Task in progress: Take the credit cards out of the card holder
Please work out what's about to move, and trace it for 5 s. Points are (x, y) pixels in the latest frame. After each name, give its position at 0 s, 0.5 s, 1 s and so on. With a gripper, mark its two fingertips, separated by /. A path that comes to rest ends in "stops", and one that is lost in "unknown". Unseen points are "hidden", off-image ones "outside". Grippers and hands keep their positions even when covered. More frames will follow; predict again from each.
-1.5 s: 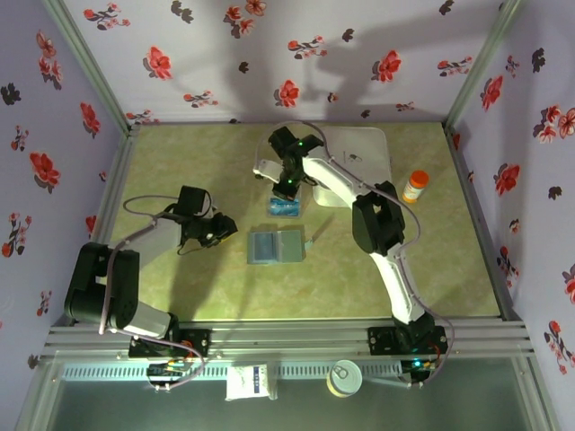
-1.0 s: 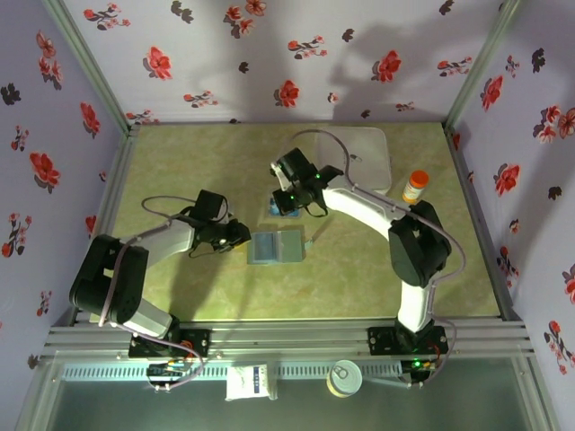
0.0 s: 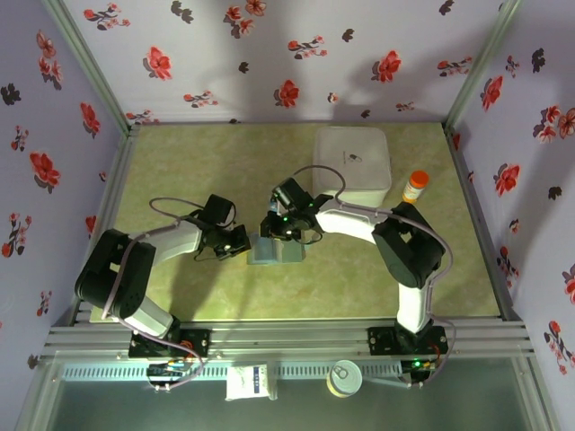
robot's left gripper: (248, 246)/(248, 246) (248, 247)/(248, 247) (248, 247)/(248, 247) (247, 247)/(249, 246) (244, 246)/(247, 245) (252, 241)/(258, 238) (258, 245)/(265, 242) (265, 239)/(271, 236) (282, 237)/(289, 234) (285, 236)/(293, 233) (261, 236)/(268, 233)
robot's right gripper: (261, 233)/(267, 234) (260, 240)/(266, 241) (262, 244)/(268, 245) (268, 245)/(274, 245) (272, 246)/(277, 247) (273, 246)/(277, 247) (275, 246)/(278, 246) (276, 242)/(281, 243) (300, 232)/(306, 233) (302, 232)/(309, 233) (279, 233)/(285, 234)

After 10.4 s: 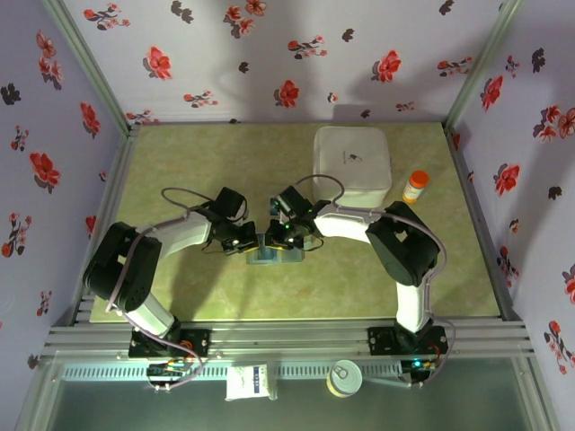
blue credit card: (267, 247) (268, 247) (269, 247) (269, 247) (269, 247) (269, 247) (267, 246) (266, 245) (274, 245) (281, 244) (288, 234)
robot's right gripper: (266, 242)/(271, 243) (268, 242)/(273, 243) (274, 242)/(279, 243) (273, 242)/(279, 243) (272, 243)/(277, 244) (272, 244)/(275, 245) (272, 243)/(274, 244) (269, 242)/(271, 242) (274, 241)/(275, 241) (286, 242)/(287, 242) (292, 229)/(292, 229)

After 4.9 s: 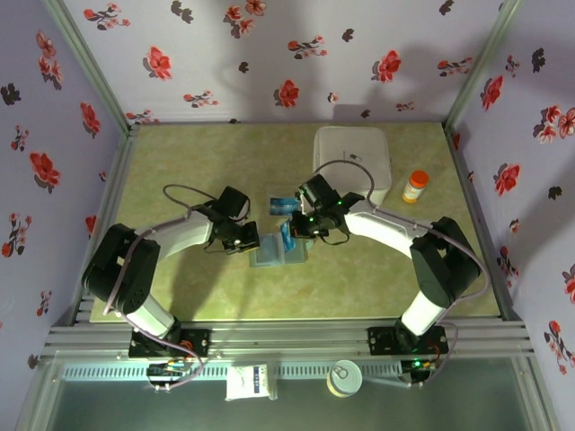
blue credit card: (287, 236) (289, 220) (289, 208) stops
robot's left gripper: (256, 244)/(257, 244) (246, 240)/(247, 240) (242, 242)/(243, 241) (243, 244)/(245, 243) (243, 246)/(244, 245) (244, 242)/(246, 242) (246, 241)/(247, 240) (247, 239)/(248, 239) (247, 238)/(248, 237) (251, 242)/(252, 242) (251, 247)/(252, 246)
robot's right gripper: (291, 231)/(291, 231) (296, 216)/(296, 215) (294, 201)/(294, 200) (286, 192)/(286, 191) (286, 194)/(286, 194) (287, 197)/(288, 192) (289, 195)/(292, 190) (282, 221)/(287, 217) (280, 232)/(285, 232) (271, 239)/(275, 239) (265, 244)/(271, 245)

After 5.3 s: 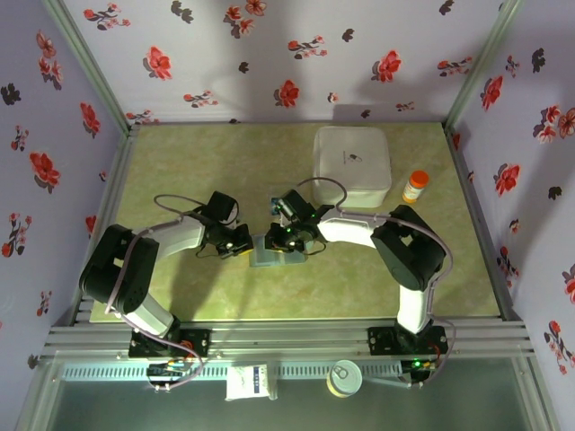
robot's left gripper: (251, 247)/(251, 247) (251, 247)/(251, 246) (251, 247)/(251, 247) (250, 246)/(250, 246) (251, 240)/(256, 238) (261, 240)/(267, 237) (267, 241)/(271, 239) (277, 232)/(282, 229) (290, 235)/(298, 231) (280, 233)/(288, 229) (256, 238)/(261, 236)
robot's right gripper: (265, 246)/(269, 247) (266, 247)/(270, 247) (269, 246)/(274, 247) (272, 246)/(277, 247) (275, 245)/(279, 247) (276, 245)/(279, 247) (276, 243)/(279, 244) (291, 225)/(295, 227) (303, 226)/(307, 227) (297, 231)/(301, 233) (274, 235)/(278, 237)

